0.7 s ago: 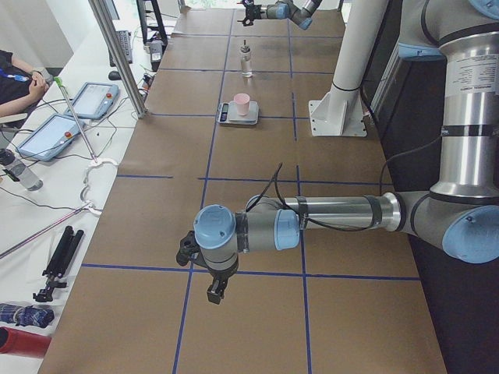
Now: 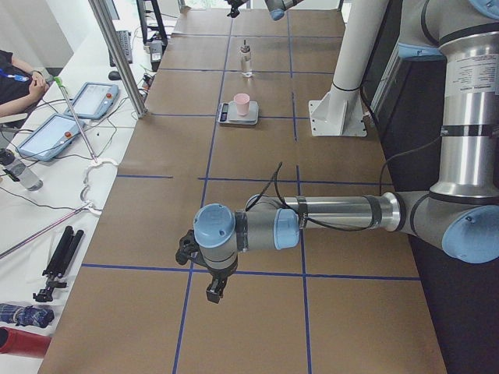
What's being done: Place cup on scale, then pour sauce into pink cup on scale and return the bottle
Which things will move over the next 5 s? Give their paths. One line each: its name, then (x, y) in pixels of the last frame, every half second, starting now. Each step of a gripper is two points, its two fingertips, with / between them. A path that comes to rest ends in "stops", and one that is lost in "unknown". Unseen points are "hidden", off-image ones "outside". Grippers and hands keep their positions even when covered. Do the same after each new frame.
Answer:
robot's left gripper: (220, 295)/(232, 265) (220, 295)/(232, 266) (220, 296)/(233, 266) (221, 296)/(233, 267) (221, 296)/(233, 267) (220, 295)/(232, 266) (220, 295)/(232, 265) (219, 294)/(231, 265) (215, 291)/(228, 262) (211, 289)/(225, 261) (206, 292)/(221, 264)
robot's right gripper: (229, 19)/(227, 4) (233, 18)/(230, 4) (238, 15)/(236, 2) (247, 19)/(247, 10) (248, 10)/(251, 3) (253, 3)/outside stops

